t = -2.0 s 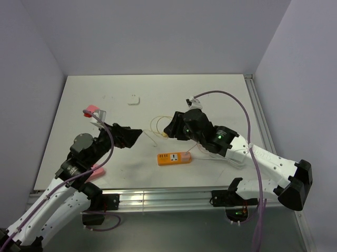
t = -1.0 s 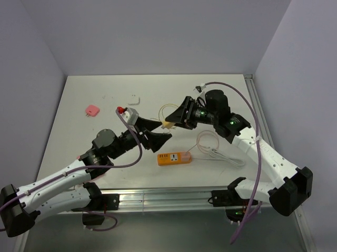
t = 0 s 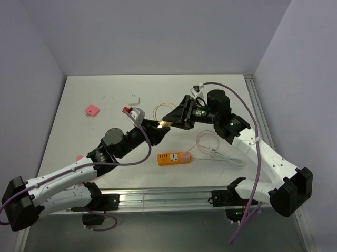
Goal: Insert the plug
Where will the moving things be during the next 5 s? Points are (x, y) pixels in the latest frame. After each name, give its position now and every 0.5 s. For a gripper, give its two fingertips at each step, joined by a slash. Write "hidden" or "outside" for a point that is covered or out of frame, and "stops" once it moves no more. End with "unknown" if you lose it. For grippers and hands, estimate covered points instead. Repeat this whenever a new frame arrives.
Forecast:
yellow charger plug with cable: (165, 123) (164, 124) (154, 127) (151, 130) (151, 132) (150, 132) (150, 131) (157, 127) (159, 134) hidden hidden
robot's left gripper: (163, 122)/(169, 127) (161, 125)/(164, 127) (146, 125)/(149, 128) (152, 135)/(152, 137) (153, 136)/(154, 139) (153, 137)/(154, 140) (153, 138)/(153, 140) (132, 131)/(141, 133) (137, 146)/(143, 145) (142, 156)/(147, 154) (143, 155)/(147, 154)
robot's right gripper: (163, 118)/(167, 123) (163, 119)/(169, 125) (168, 131)/(172, 129) (166, 135)/(167, 127) (153, 131)/(154, 124) (150, 135)/(151, 129) (150, 135)/(151, 131) (158, 129)/(161, 124) (166, 135)/(169, 130) (170, 154)/(172, 148) (175, 158)/(176, 153)

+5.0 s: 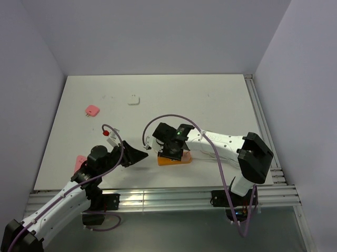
robot's left gripper: (143, 155)/(147, 154) (143, 155)/(147, 154) (143, 155)/(147, 154) (143, 156)/(147, 154) (143, 156)/(147, 155) (143, 156)/(147, 155) (142, 156)/(147, 155) (132, 146)/(141, 142) (113, 132)/(128, 124) (117, 108)/(133, 103) (126, 92)/(141, 92)
robot's right gripper: (176, 158)/(176, 153) (174, 159)/(175, 154) (173, 161)/(174, 155) (176, 161)/(176, 156) (176, 161)/(175, 156) (175, 162)/(174, 157) (175, 163)/(174, 148) (171, 150)/(174, 130) (167, 146)/(179, 132) (165, 145)/(180, 137) (176, 143)/(192, 135)

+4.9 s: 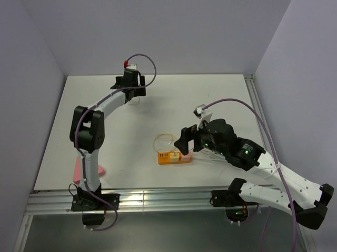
white plug adapter: (134, 100) (134, 100) (134, 100) (134, 100) (138, 93) (151, 113) (149, 120) (152, 114) (154, 110) (155, 109) (154, 106)
robot's left gripper: (125, 92)/(141, 92) (125, 96)/(140, 95) (125, 100)/(139, 98) (127, 100)/(138, 99) (133, 93)/(144, 90) (151, 107)/(153, 112) (149, 111)/(148, 122) (152, 104)/(154, 113) (152, 102)/(156, 113) (154, 103)/(158, 116) (152, 114)/(152, 114)
robot's right gripper: (175, 143)/(190, 135) (180, 142)/(196, 135) (180, 142)/(195, 135) (179, 143)/(194, 136) (176, 140)/(191, 136) (170, 131)/(182, 130) (165, 118)/(166, 122) (162, 109)/(155, 116) (161, 102)/(150, 114) (161, 104)/(151, 115) (170, 106)/(162, 111)

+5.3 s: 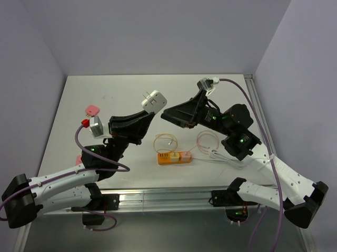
white plug adapter: (154, 102) (153, 105) (153, 108) (157, 107) (160, 131) (158, 151) (160, 152) (160, 150) (156, 144) (152, 138) (148, 134)
robot's left gripper: (152, 111)/(152, 111) (151, 114)/(151, 115) (151, 117)/(151, 117) (154, 114)/(158, 127) (125, 110)/(136, 125) (159, 128)/(167, 144) (156, 133)/(159, 144) (157, 139)/(158, 146) (156, 141)/(156, 141) (146, 132)/(146, 133) (144, 131)/(144, 131)
robot's right gripper: (165, 110)/(162, 114) (165, 115)/(165, 109) (158, 109)/(158, 104) (160, 107)/(161, 105) (161, 132)/(161, 130) (159, 150)/(159, 148) (161, 151)/(160, 148) (161, 150)/(161, 147) (158, 146)/(157, 139) (152, 141)/(152, 134) (145, 141)/(144, 136)

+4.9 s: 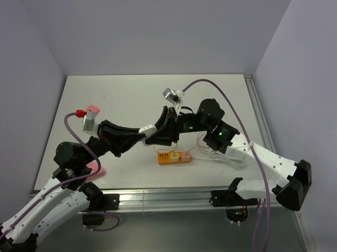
white plug adapter: (148, 134) (147, 134) (145, 134) (137, 132) (134, 134) (140, 142) (140, 145) (136, 146) (130, 146) stops
pink triangular power strip: (87, 170) (87, 170) (87, 170) (87, 170) (87, 170) (87, 170) (85, 170) (86, 171) (87, 172) (90, 171) (95, 171)
robot's left gripper: (144, 131)/(144, 132) (143, 131)/(143, 132) (142, 130)/(142, 132) (107, 113)/(120, 111) (94, 138)/(111, 126) (74, 157)/(83, 139) (69, 175)/(72, 157) (76, 180)/(78, 166) (85, 170)/(89, 158) (80, 158)/(86, 143) (64, 173)/(66, 160)
robot's right gripper: (145, 141)/(144, 136) (140, 141)/(139, 138) (138, 140)/(138, 137) (132, 137)/(132, 135) (130, 139)/(131, 137) (135, 146)/(137, 144) (136, 149)/(137, 147) (130, 151)/(132, 150) (123, 151)/(125, 149) (123, 151)/(124, 149) (127, 153)/(128, 151)

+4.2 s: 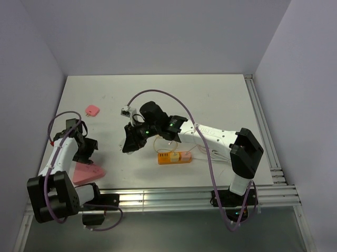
white plug adapter: (127, 146) (128, 147) (128, 148) (129, 149) (119, 152) (113, 162) (112, 168) stops
pink triangular power strip: (87, 172) (92, 171) (97, 171) (103, 170) stops
robot's left gripper: (91, 162)/(96, 150) (63, 163)/(67, 149) (73, 178)/(74, 166) (90, 168)/(93, 158) (80, 156)/(83, 145) (81, 168)/(83, 157) (82, 169)/(84, 158) stops
robot's right gripper: (123, 151)/(124, 149) (125, 152)/(126, 150) (127, 153)/(129, 152) (124, 153)/(126, 152) (114, 153)/(116, 152) (112, 173)/(114, 170) (109, 173)/(111, 171) (108, 172)/(110, 170) (110, 171)/(112, 169) stops

